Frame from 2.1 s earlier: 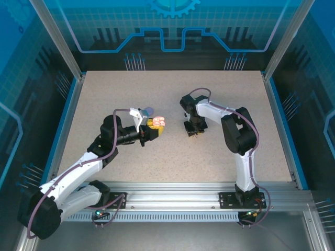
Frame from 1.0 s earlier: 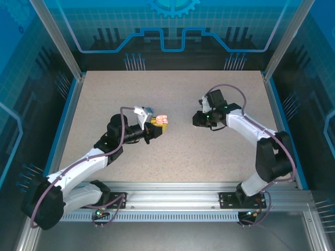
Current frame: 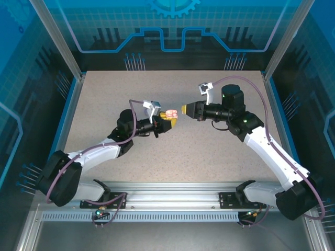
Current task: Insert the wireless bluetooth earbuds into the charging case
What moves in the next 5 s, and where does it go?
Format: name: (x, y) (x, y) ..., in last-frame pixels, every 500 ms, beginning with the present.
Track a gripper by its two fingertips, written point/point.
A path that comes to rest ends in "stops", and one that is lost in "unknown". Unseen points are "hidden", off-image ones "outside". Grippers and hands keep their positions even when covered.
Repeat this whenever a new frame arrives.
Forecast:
pink charging case: (171, 114) (176, 113) (176, 113) (176, 113) (176, 112) (176, 112) (176, 113) stops
pink earbud: hidden (175, 113) (175, 112) (175, 112) (175, 112) (175, 112) (175, 113) (176, 114) (179, 115) stops
robot's left gripper: (174, 117)/(176, 120) (180, 117)/(181, 120) (181, 116)/(182, 119) (181, 115)/(182, 118) (181, 115)/(182, 118) (181, 115)/(182, 118) (181, 116)/(182, 119) stops
robot's right gripper: (183, 108)/(185, 107) (177, 109)/(179, 108) (177, 109)/(179, 108) (178, 108)/(180, 107) (178, 108)/(179, 107) (178, 109)/(179, 108) (178, 110)/(180, 108) (179, 111)/(181, 110) (183, 113)/(185, 112) stops

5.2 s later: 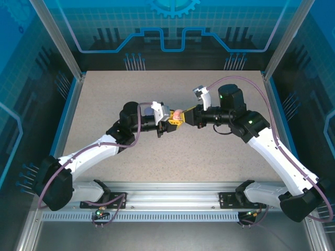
robot's left gripper: (181, 117)/(182, 121) (181, 119)/(182, 123) (181, 117)/(182, 121) (180, 118)/(181, 122) (180, 117)/(181, 121) (179, 118)/(180, 122) (179, 118)/(180, 122) (179, 119)/(180, 123) (180, 120)/(180, 124) (183, 120)/(184, 124) (185, 124)/(186, 127)

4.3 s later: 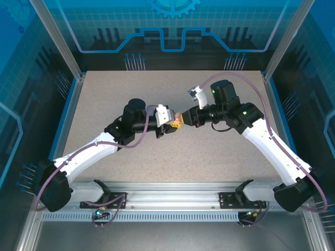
pink charging case: (177, 118) (179, 118) (181, 118) (183, 118) (184, 115) (185, 113) (185, 112) stops
pink earbud: (178, 119) hidden hidden hidden hidden (187, 114) (187, 113) stops
robot's left gripper: (180, 120)/(181, 124) (184, 122)/(185, 126) (186, 123)/(187, 127) (188, 123)/(188, 127) (188, 121)/(189, 125) (187, 116)/(188, 119) (187, 114)/(188, 118) stops
robot's right gripper: (181, 118)/(183, 117) (182, 119)/(185, 117) (180, 120)/(185, 117) (176, 123)/(182, 117) (183, 116)/(190, 110) (193, 115)/(197, 113) (189, 117)/(193, 115) (186, 118)/(190, 116) (183, 118)/(187, 115) (188, 113)/(193, 111) (185, 114)/(191, 112)

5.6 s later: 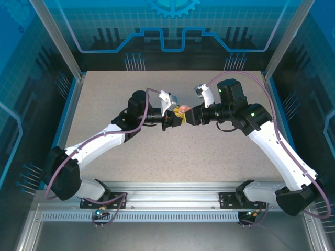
pink charging case: (184, 110) (184, 109) (183, 108) (182, 107) (181, 107) (182, 112) (187, 118) (187, 117) (185, 120) (180, 127) (176, 133)
pink earbud: (186, 111) hidden hidden hidden hidden (185, 113) (189, 120) hidden hidden hidden hidden
robot's left gripper: (186, 113)/(187, 117) (186, 113)/(187, 116) (185, 111)/(186, 114) (184, 110)/(186, 113) (184, 109)/(186, 112) (184, 115)/(185, 118) (189, 122)/(188, 126) (190, 122)/(190, 125) (185, 118)/(187, 120) (180, 132)/(182, 133) (176, 135)/(179, 135)
robot's right gripper: (184, 116)/(190, 113) (182, 117)/(188, 114) (180, 116)/(187, 113) (178, 113)/(185, 111) (178, 112)/(185, 111) (199, 107)/(203, 107) (193, 112)/(196, 111) (190, 114)/(194, 112) (205, 113)/(211, 113) (210, 118)/(216, 118) (210, 119)/(217, 119)

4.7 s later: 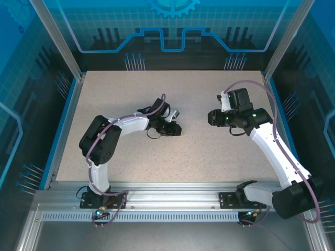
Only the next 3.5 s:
robot's left gripper: (178, 134)/(181, 134) (175, 136)/(178, 136) (169, 137)/(177, 136) (146, 119)/(156, 120) (118, 119)/(133, 120) (109, 120)/(124, 120) (113, 119)/(129, 120) (112, 118)/(129, 118)
robot's right gripper: (210, 118)/(216, 118) (210, 119)/(217, 119) (212, 120)/(219, 120) (220, 124)/(231, 123) (227, 120)/(239, 120) (224, 118)/(236, 118) (218, 119)/(234, 117) (217, 118)/(235, 116)

